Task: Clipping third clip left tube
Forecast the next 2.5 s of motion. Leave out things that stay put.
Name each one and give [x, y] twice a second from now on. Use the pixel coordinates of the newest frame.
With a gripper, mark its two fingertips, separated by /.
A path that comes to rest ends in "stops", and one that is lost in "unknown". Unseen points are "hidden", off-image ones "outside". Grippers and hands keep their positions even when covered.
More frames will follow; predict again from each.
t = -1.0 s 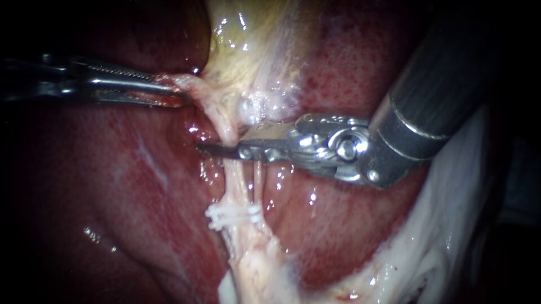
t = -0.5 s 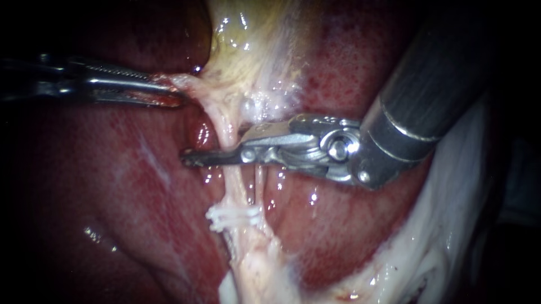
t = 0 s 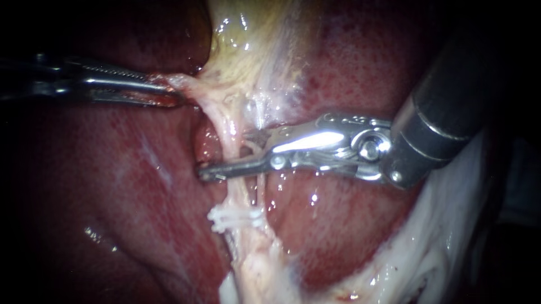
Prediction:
pale pink duct: [234, 172] [232, 172] [228, 172] [223, 171] [225, 170] [227, 169]
right gripper: [199, 175]/[204, 162] [204, 206]/[207, 172] [200, 221]/[201, 189] [186, 204]/[184, 178] [181, 188]/[179, 168] [178, 175]/[175, 160]

